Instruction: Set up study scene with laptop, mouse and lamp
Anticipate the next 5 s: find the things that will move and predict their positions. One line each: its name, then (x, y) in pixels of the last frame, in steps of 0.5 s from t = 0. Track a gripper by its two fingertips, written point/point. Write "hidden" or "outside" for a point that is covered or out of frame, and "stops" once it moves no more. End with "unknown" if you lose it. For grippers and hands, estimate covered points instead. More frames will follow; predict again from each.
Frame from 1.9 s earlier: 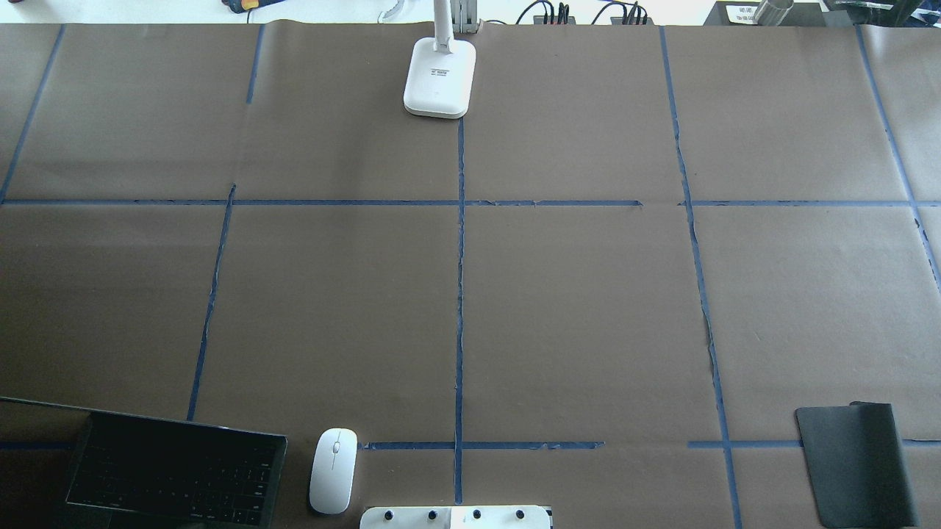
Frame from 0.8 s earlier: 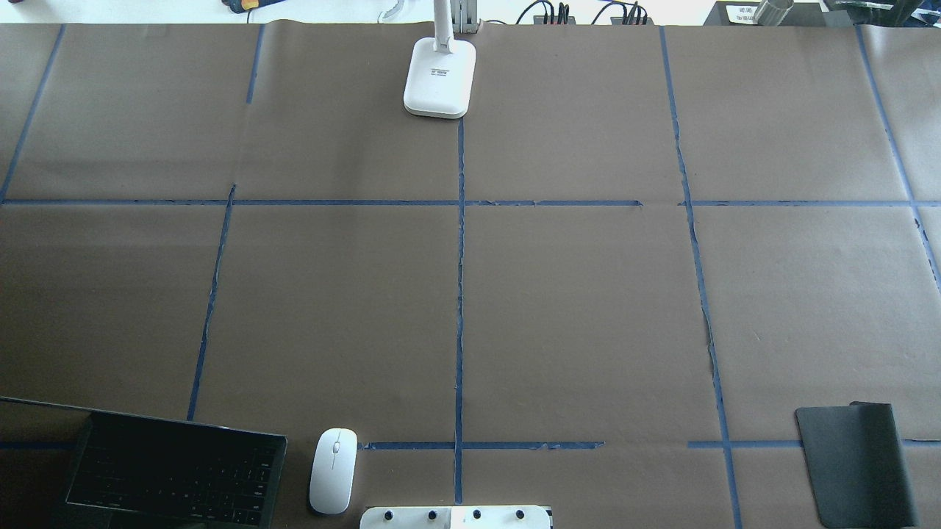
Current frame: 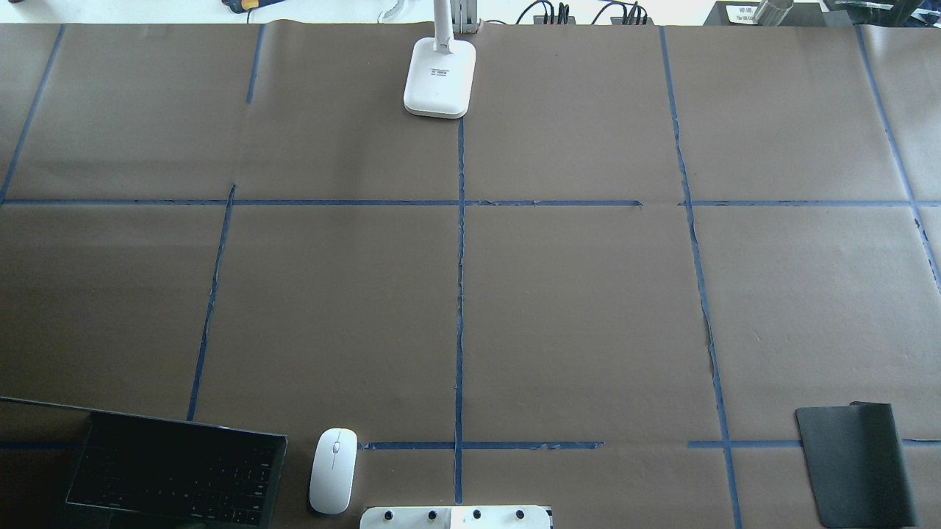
gray open laptop: (165, 472) (165, 472) (165, 472) (165, 472) (165, 472) (165, 472) (165, 472) (165, 472) (165, 472) (159, 460) (150, 441)
robot's left gripper: outside outside outside outside outside (32, 423)/(93, 352) (67, 439)/(121, 367) (84, 460)/(132, 385) (93, 475)/(136, 401) (104, 463)/(128, 416) (95, 394)/(96, 389)

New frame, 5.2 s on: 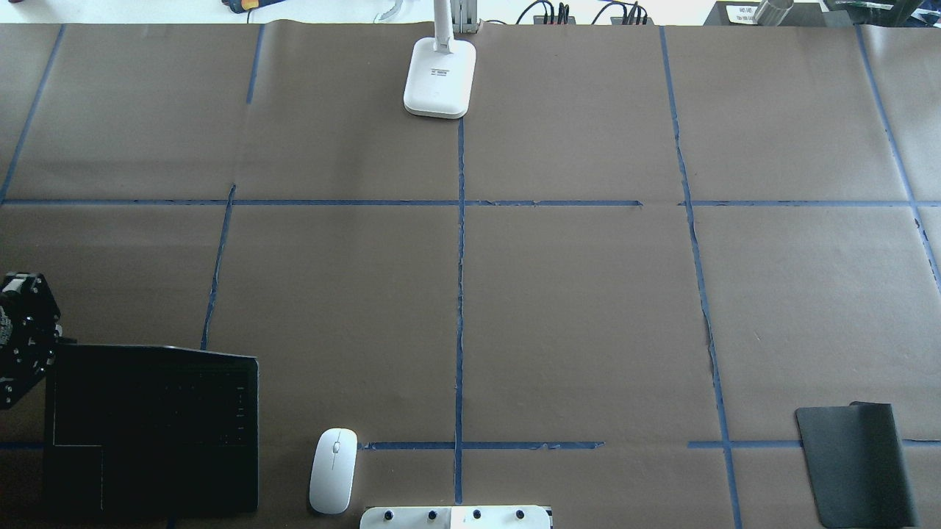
gray open laptop: (146, 432) (159, 356) (202, 266) (267, 226) (346, 216) (425, 208) (442, 210) (445, 215) stops
robot's left gripper: (65, 354)/(66, 349) (68, 280)/(68, 276) (146, 192)/(146, 188) (225, 151)/(225, 147) (323, 137)/(323, 134) (410, 133)/(409, 129) (435, 136)/(434, 133) (445, 154)/(444, 148) (444, 161)/(443, 124) (366, 187)/(389, 124) (260, 252)/(311, 200)

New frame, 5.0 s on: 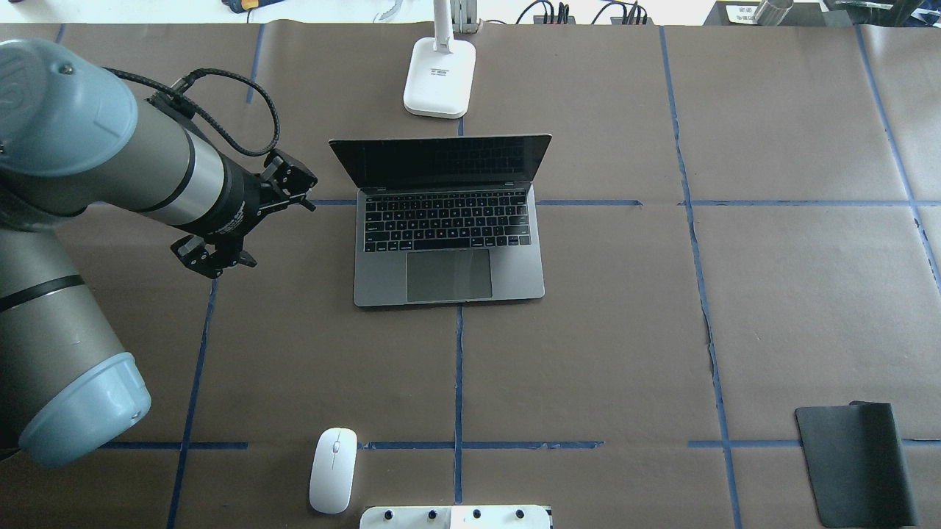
robot's left gripper: (256, 256)/(309, 206) (253, 295)/(311, 250) (262, 323)/(321, 280) (264, 330)/(324, 287) stops
robot's right gripper: outside (906, 269)/outside (868, 352)/(925, 361) (814, 414)/(872, 423) (875, 441)/(929, 448) (896, 449)/outside (887, 451)/(939, 457) (878, 456)/(929, 461) (872, 459)/(921, 463) (880, 459)/(900, 461) (883, 455)/(884, 456)

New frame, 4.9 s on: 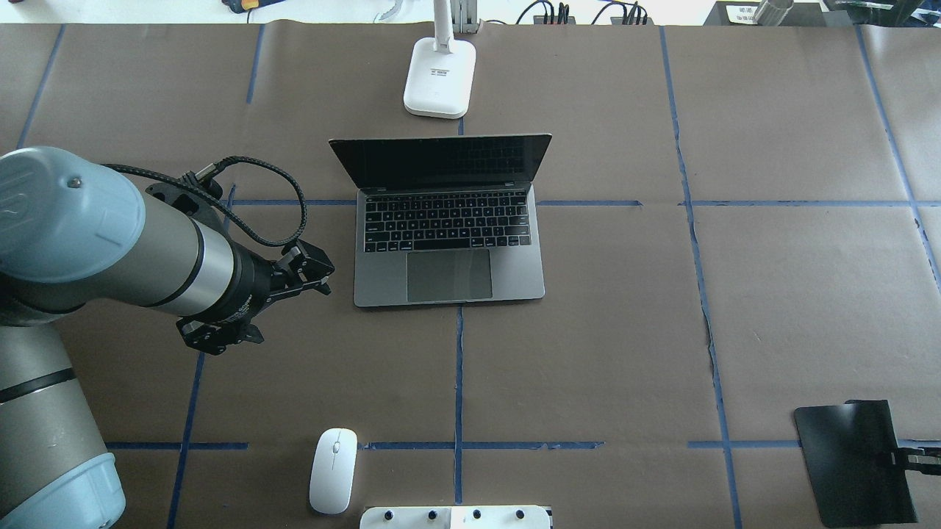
black mouse pad: (853, 463) (813, 443) (753, 404) (671, 345) (607, 290) (580, 261) (577, 257) (580, 260) stops
robot's left gripper: (261, 332)/(322, 288) (260, 332)/(321, 289) (256, 334)/(316, 291) (255, 335)/(315, 291) (256, 334)/(316, 291) (256, 334)/(316, 291) (257, 334)/(318, 290) (260, 333)/(320, 289) (259, 333)/(320, 289) (254, 335)/(318, 298) (249, 370)/(318, 349)
robot's right gripper: (886, 457)/(887, 457) (859, 445)/(860, 445) (786, 397)/(787, 397) (696, 341)/(697, 341) (627, 279)/(628, 279) (598, 250)/(599, 250) (599, 249)/(600, 249) (605, 253)/(606, 253) (602, 245)/(627, 246) (636, 207)/(683, 213) (688, 185)/(740, 185)

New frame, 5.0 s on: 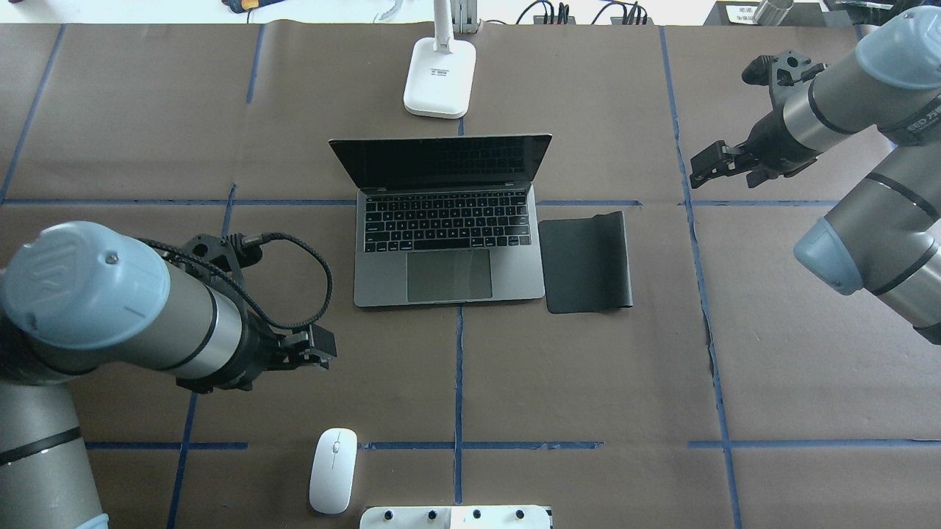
white computer mouse: (334, 470) (334, 470) (334, 470) (334, 470) (334, 470) (334, 470) (334, 470) (334, 470) (331, 469) (338, 424) (415, 375)
robot's left gripper: (252, 379)/(322, 360) (271, 458)/(341, 450) (287, 481)/(351, 478) (296, 486)/(357, 484) (296, 482)/(357, 480) (295, 475)/(356, 472) (296, 475)/(357, 472) (300, 474)/(359, 472) (314, 472)/(353, 470) (318, 431)/(358, 427) (387, 364)/(426, 358)
robot's right gripper: (695, 183)/(747, 182) (771, 163)/(828, 151) (803, 156)/(860, 142) (804, 156)/(862, 141) (805, 156)/(863, 141) (807, 157)/(865, 142) (810, 158)/(868, 143) (812, 158)/(870, 142) (815, 155)/(873, 140) (816, 157)/(875, 142) (873, 178)/(931, 160)

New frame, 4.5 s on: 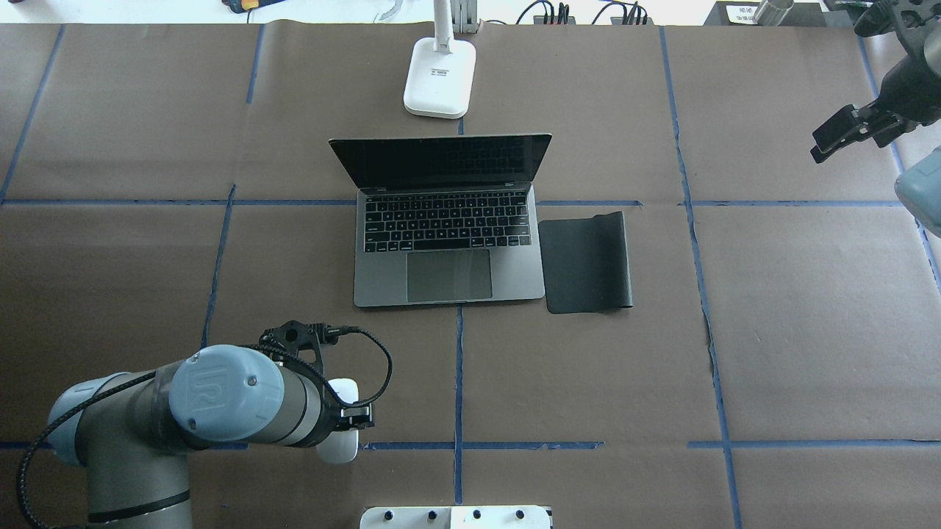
white computer mouse: (338, 420) (422, 371) (506, 321) (567, 281) (584, 264) stops
robot's left gripper: (321, 425)/(361, 420) (395, 361)/(435, 354) (482, 326)/(522, 319) (548, 282)/(587, 274) (561, 267)/(598, 260) (562, 263)/(598, 255) (566, 259)/(604, 251) (548, 237)/(602, 224) (461, 244)/(514, 228) (306, 263)/(367, 253) (130, 273)/(194, 277)
robot's right gripper: (817, 158)/(876, 143) (885, 180)/outside outside outside outside outside outside outside outside outside outside

